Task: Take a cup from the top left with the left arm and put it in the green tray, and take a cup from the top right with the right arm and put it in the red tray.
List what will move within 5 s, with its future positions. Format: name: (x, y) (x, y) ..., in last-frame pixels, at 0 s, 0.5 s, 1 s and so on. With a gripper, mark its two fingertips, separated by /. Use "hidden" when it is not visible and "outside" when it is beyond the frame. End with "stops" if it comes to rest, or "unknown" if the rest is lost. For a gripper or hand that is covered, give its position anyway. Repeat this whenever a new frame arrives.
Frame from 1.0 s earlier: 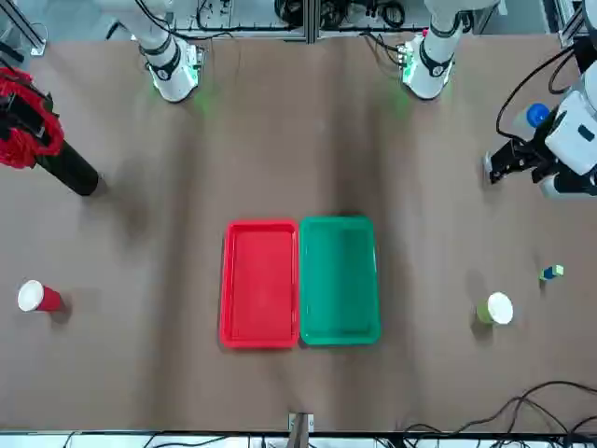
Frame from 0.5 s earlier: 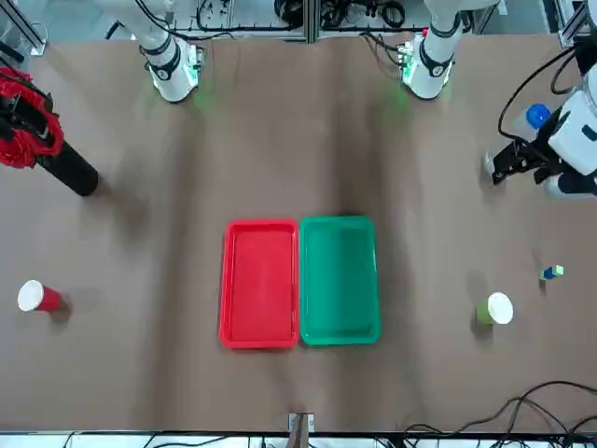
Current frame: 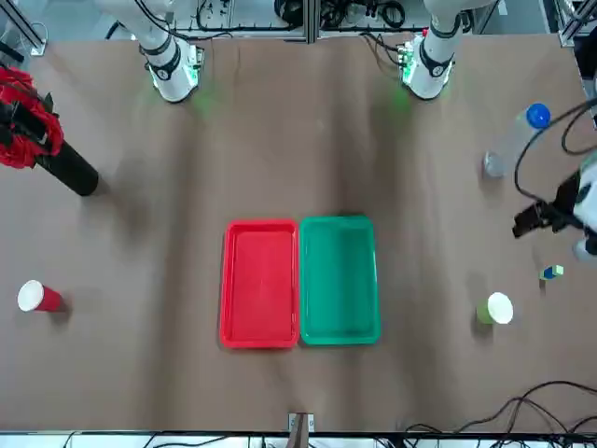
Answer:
red paper cup: (39, 297) (39, 297) (39, 297) (39, 297) (39, 297) (39, 297) (39, 297) (39, 297) (39, 297) (41, 299) (60, 290)
left gripper: (50, 140)/(45, 151) (47, 201)/(42, 211) (37, 240)/(34, 248) (45, 280)/(39, 294) (43, 287)/(38, 302) (43, 290)/(37, 306) (42, 289)/(37, 307) (41, 288)/(36, 307) (39, 287)/(35, 307) (41, 287)/(36, 309) (61, 280)/(56, 300)
right gripper: (516, 220)/(518, 236) (509, 279)/(513, 293) (492, 294)/(503, 309) (489, 301)/(500, 318) (491, 302)/(502, 321) (493, 297)/(505, 315) (450, 287)/(463, 305) (396, 277)/(409, 293) (341, 266)/(355, 282) (340, 270)/(354, 286) (338, 271)/(352, 286)

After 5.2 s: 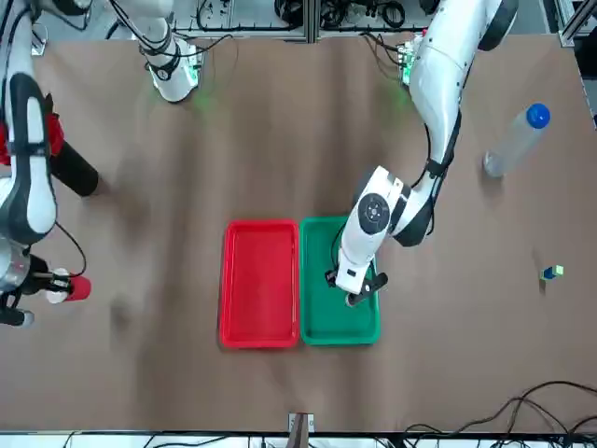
red paper cup: (68, 287) (124, 262) (165, 263) (206, 264) (246, 264) (247, 268) stops
left gripper: (69, 277)/(64, 296) (123, 259)/(116, 281) (167, 259)/(158, 279) (210, 259)/(200, 277) (254, 259)/(242, 274) (256, 263)/(243, 278) (258, 266)/(243, 282) (191, 266)/(178, 281) (123, 267)/(113, 279) (55, 267)/(48, 278) (35, 216)/(31, 226)
right gripper: (337, 272)/(352, 287) (346, 270)/(355, 284) (393, 234)/(400, 249) (439, 198)/(444, 215) (486, 161)/(489, 180) stops

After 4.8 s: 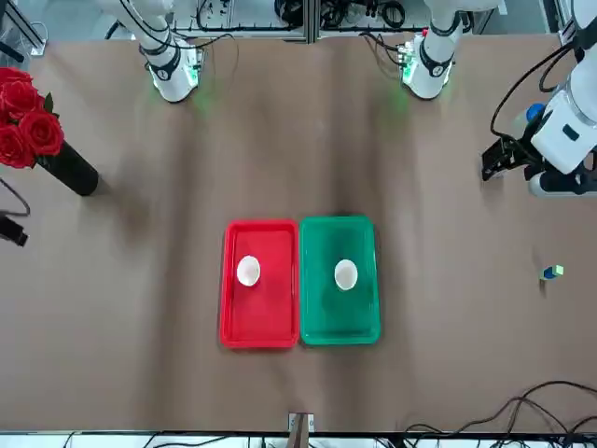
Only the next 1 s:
left gripper: (27, 236)/(22, 245) (48, 187)/(43, 196) (56, 175)/(51, 186)

